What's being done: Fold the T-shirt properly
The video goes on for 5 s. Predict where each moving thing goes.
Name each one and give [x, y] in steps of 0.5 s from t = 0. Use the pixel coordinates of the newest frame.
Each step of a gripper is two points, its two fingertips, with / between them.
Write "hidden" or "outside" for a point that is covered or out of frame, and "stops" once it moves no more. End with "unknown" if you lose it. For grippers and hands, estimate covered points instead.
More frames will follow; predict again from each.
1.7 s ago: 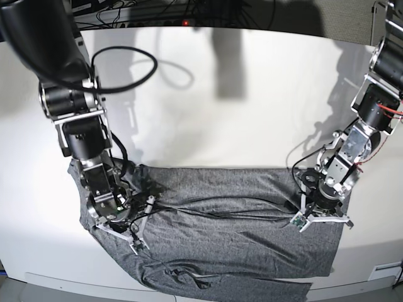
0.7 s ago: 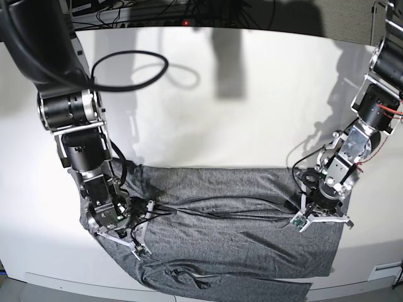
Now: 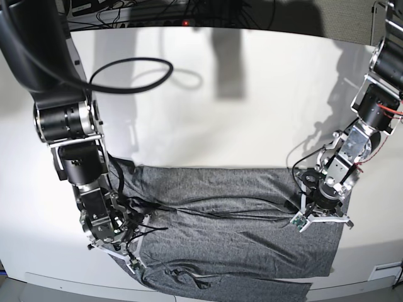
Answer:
robot's left gripper: [313, 218]/[313, 218] [313, 218]/[313, 218] [313, 218]/[313, 218] [313, 228]/[312, 228] [309, 233]/[308, 232] [317, 215]/[317, 215] [318, 191]/[318, 191] [326, 193]/[326, 193] [331, 196]/[326, 189] [340, 195]/[335, 187] [334, 216]/[326, 214]
robot's right gripper: [139, 239]/[139, 239] [153, 220]/[142, 227] [145, 218]/[144, 218] [135, 242]/[135, 242] [127, 238]/[127, 238] [128, 228]/[128, 229] [122, 197]/[122, 197] [121, 195]/[120, 195] [121, 190]/[117, 193] [104, 188]/[99, 191] [131, 222]/[126, 222]

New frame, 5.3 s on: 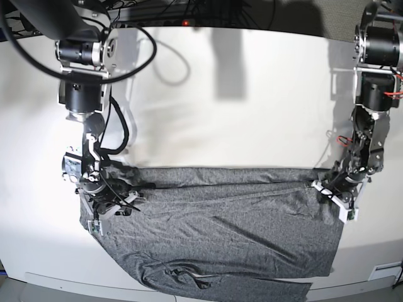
grey long-sleeved T-shirt: [217, 228] [216, 220] [214, 213] [216, 195] [217, 176] [219, 149] [218, 135] [216, 127] stops
robot's left gripper: [327, 200]/[319, 201] [325, 184]/[317, 184] [327, 165]/[319, 165] [332, 139]/[324, 138] [334, 113]/[326, 111] [336, 73]/[327, 70] [336, 60]/[328, 56] [336, 57]/[328, 54] [336, 57]/[327, 54] [333, 55]/[325, 51] [334, 55]/[325, 51]
robot's right gripper: [131, 221]/[126, 220] [131, 189]/[126, 189] [130, 168]/[125, 168] [128, 142]/[123, 142] [130, 106]/[124, 108] [132, 71]/[126, 73] [134, 47]/[128, 49] [119, 44]/[114, 46] [112, 46]/[106, 48] [125, 55]/[120, 57] [143, 53]/[138, 54]

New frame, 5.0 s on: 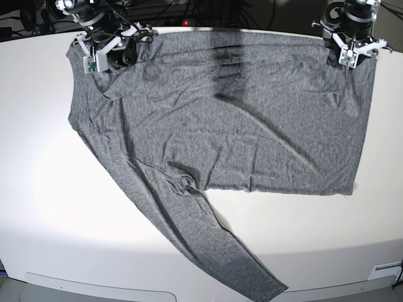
robot's left gripper: [334, 55]/[325, 51] [334, 55]/[325, 51] [333, 55]/[324, 51] [337, 58]/[328, 54] [336, 62]/[327, 58] [341, 64]/[332, 59] [350, 68]/[341, 62] [346, 80]/[337, 75] [332, 90]/[322, 85] [338, 94]/[311, 81] [335, 102]/[306, 88]
robot's right gripper: [144, 53]/[138, 54] [133, 51]/[127, 53] [120, 54]/[115, 56] [120, 66]/[115, 69] [121, 67]/[115, 70] [121, 68]/[115, 71] [121, 69]/[115, 71] [120, 89]/[114, 91] [121, 93]/[115, 95] [137, 88]/[109, 98] [136, 93]/[108, 103]

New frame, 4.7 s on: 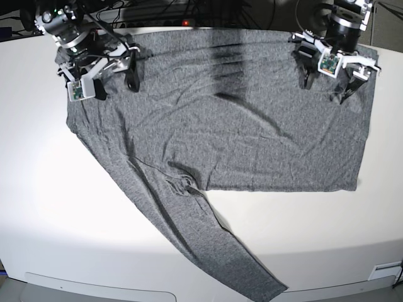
robot's left gripper: [336, 99]/[308, 86] [333, 121]/[303, 109] [336, 171]/[303, 164] [342, 206]/[308, 200] [353, 252]/[317, 249] [363, 272]/[329, 271] [366, 284]/[336, 285] [379, 285]/[353, 288] [368, 272]/[344, 271] [374, 229]/[353, 225] [350, 195]/[331, 191]
robot's right gripper: [136, 91]/[108, 100] [142, 95]/[113, 103] [140, 146]/[109, 153] [133, 201]/[100, 207] [128, 240]/[94, 245] [132, 268]/[97, 273] [189, 277]/[158, 288] outside [177, 282]/[150, 290] [174, 277]/[147, 286] [174, 276]/[148, 284]

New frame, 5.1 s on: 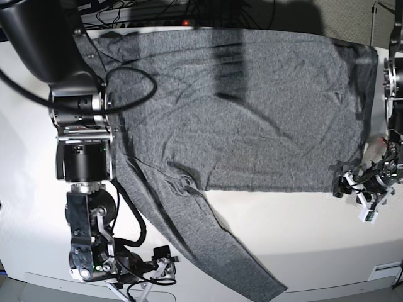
robot's left gripper: [353, 199]/[334, 193] [356, 207]/[336, 199] [357, 198]/[337, 193] [362, 184]/[342, 180] [361, 191]/[341, 189] [356, 194]/[336, 191] [357, 187]/[337, 186] [352, 190]/[344, 190] [348, 192]/[348, 192] stops
robot's right gripper: [174, 275]/[148, 284] [174, 275]/[148, 284] [174, 274]/[147, 282] [173, 271]/[147, 280] [173, 271]/[147, 279] [172, 267]/[145, 275] [176, 258]/[150, 266] [176, 256]/[150, 265] [175, 254]/[149, 262] [156, 217]/[132, 223] [130, 183]/[107, 191]

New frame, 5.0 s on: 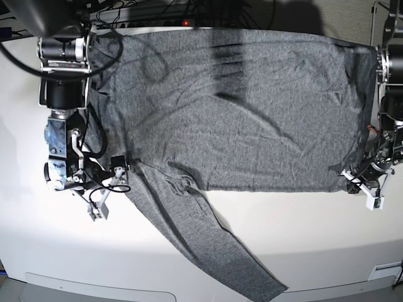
robot's left gripper: [348, 192]/[348, 192] [348, 192]/[348, 192] [348, 192]/[348, 192] [348, 192]/[348, 192] [348, 192]/[348, 192] [346, 197]/[345, 197] [356, 201]/[344, 200] [356, 196]/[342, 194] [357, 183]/[340, 182] [344, 181]/[333, 181] [340, 183]/[339, 183]
robot's right gripper: [130, 183]/[107, 191] [129, 184]/[106, 191] [126, 188]/[103, 193] [117, 186]/[110, 188] [116, 187]/[116, 187] [112, 200]/[112, 200] [117, 192]/[117, 192] stops

